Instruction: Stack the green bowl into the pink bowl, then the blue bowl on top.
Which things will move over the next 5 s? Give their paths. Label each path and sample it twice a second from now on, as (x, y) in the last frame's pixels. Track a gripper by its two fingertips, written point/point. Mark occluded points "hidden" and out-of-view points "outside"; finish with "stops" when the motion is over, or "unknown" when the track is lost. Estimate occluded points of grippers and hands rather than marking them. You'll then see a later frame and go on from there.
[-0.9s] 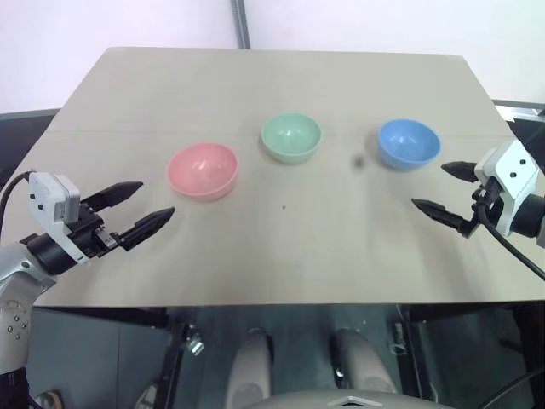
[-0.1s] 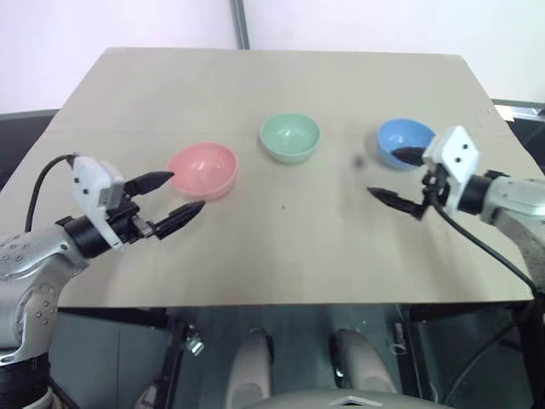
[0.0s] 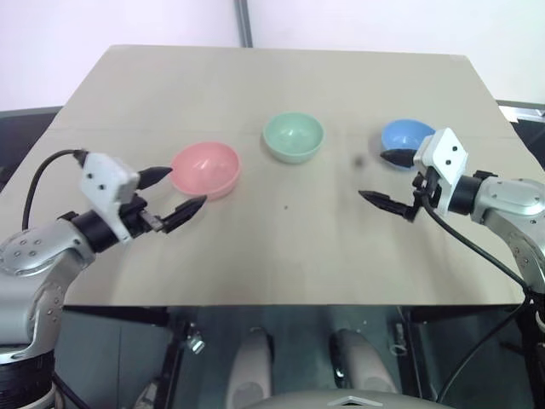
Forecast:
pink bowl: (205, 170) (205, 170) (221, 175) (255, 188) (269, 195) (267, 201) (259, 207) stops
green bowl: (294, 137) (294, 137) (294, 137) (292, 137) (286, 137) (285, 137) (284, 137) (295, 117) (247, 162) (261, 202) (260, 202)
blue bowl: (412, 143) (412, 143) (412, 143) (410, 143) (405, 141) stops
left gripper: (172, 169)/(207, 196) (195, 177)/(217, 205) (218, 188)/(227, 206) (239, 197)/(243, 209) (244, 181)/(249, 204) (196, 205)/(211, 226) (182, 209)/(200, 229) (175, 193)/(195, 214) (158, 200)/(177, 217) (166, 200)/(184, 218) (183, 197)/(201, 217)
right gripper: (380, 154)/(358, 192) (382, 168)/(364, 212) (386, 173)/(367, 218) (379, 164)/(360, 208) (358, 143)/(342, 184) (295, 141)/(298, 181) (292, 148)/(290, 180) (296, 147)/(295, 152) (267, 199)/(267, 205) (289, 175)/(292, 203) (377, 144)/(367, 161)

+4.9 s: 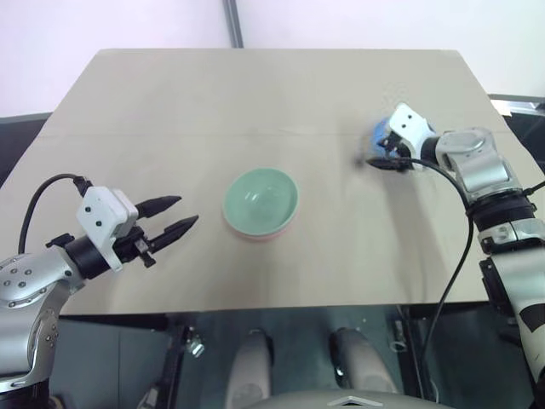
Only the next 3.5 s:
blue bowl: (403, 141) (406, 138) (409, 135) (371, 130) (302, 151) (268, 164) (262, 182) (261, 201)
left gripper: (181, 198)/(199, 216) (187, 193)/(208, 222) (193, 189)/(217, 229) (193, 186)/(214, 226) (183, 192)/(203, 232) (177, 193)/(198, 231) (178, 192)/(202, 229) (179, 186)/(208, 222)
right gripper: (376, 143)/(365, 161) (381, 147)/(373, 159) (387, 151)/(381, 157) (358, 147)/(349, 156) (299, 171)/(287, 185) (269, 187)/(256, 203) (265, 178)/(257, 206) (281, 170)/(278, 210)

